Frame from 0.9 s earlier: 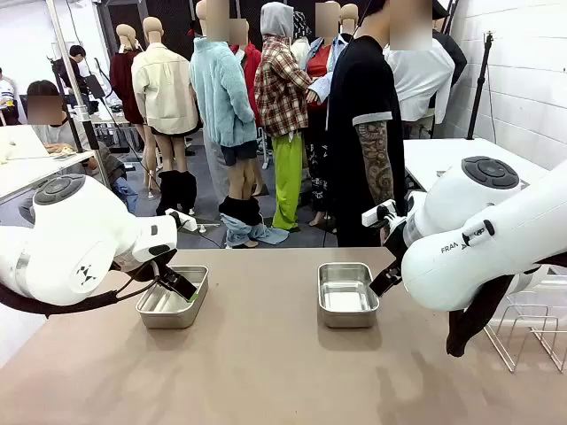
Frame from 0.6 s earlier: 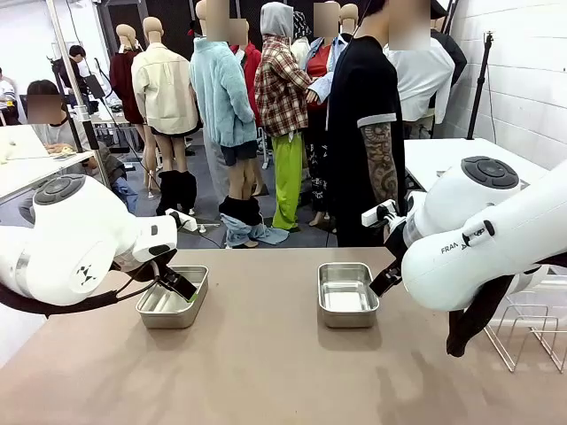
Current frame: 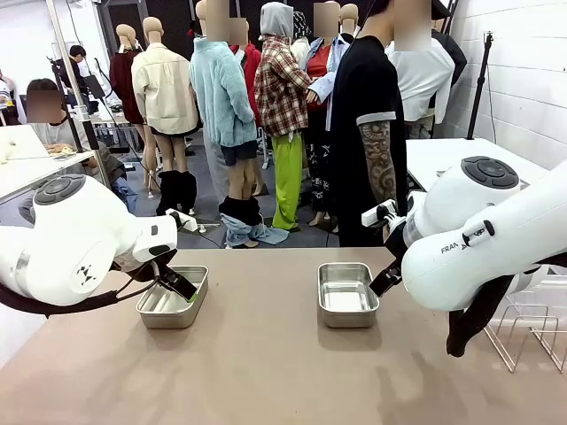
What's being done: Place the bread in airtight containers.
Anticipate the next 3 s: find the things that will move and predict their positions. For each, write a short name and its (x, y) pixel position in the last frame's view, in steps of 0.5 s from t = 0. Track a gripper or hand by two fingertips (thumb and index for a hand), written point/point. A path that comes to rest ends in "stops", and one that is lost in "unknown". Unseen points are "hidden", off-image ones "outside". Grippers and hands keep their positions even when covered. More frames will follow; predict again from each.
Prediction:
metal baking tray: (497, 187) hidden (497, 187) (496, 187) (470, 176) (413, 182) (342, 197)
golden croissant: hidden hidden (474, 173) (474, 173) (461, 163) (430, 168) (369, 183)
golden croissant: hidden hidden (485, 182) (485, 182) (462, 171) (411, 174) (340, 189)
metal tongs: hidden hidden (501, 193) (499, 193) (470, 183) (386, 182) (298, 191)
hand on the left: outside (408, 246)/(401, 254) (467, 212)/(466, 221) (511, 190)/(515, 201) (471, 178)/(476, 192) (381, 171)/(374, 193) (289, 182)/(273, 203)
hand on the right: outside outside (457, 158)/(456, 166) (466, 155)/(463, 165) (463, 143)/(460, 157) (447, 147)/(447, 165) (400, 158)/(402, 179)
robot's left gripper: (190, 300)/(164, 285) (188, 257)/(163, 239) (133, 225)/(103, 210) (87, 218)/(52, 207) stops
robot's right gripper: (403, 272)/(375, 292) (409, 227)/(380, 251) (517, 161)/(471, 178) outside outside outside outside

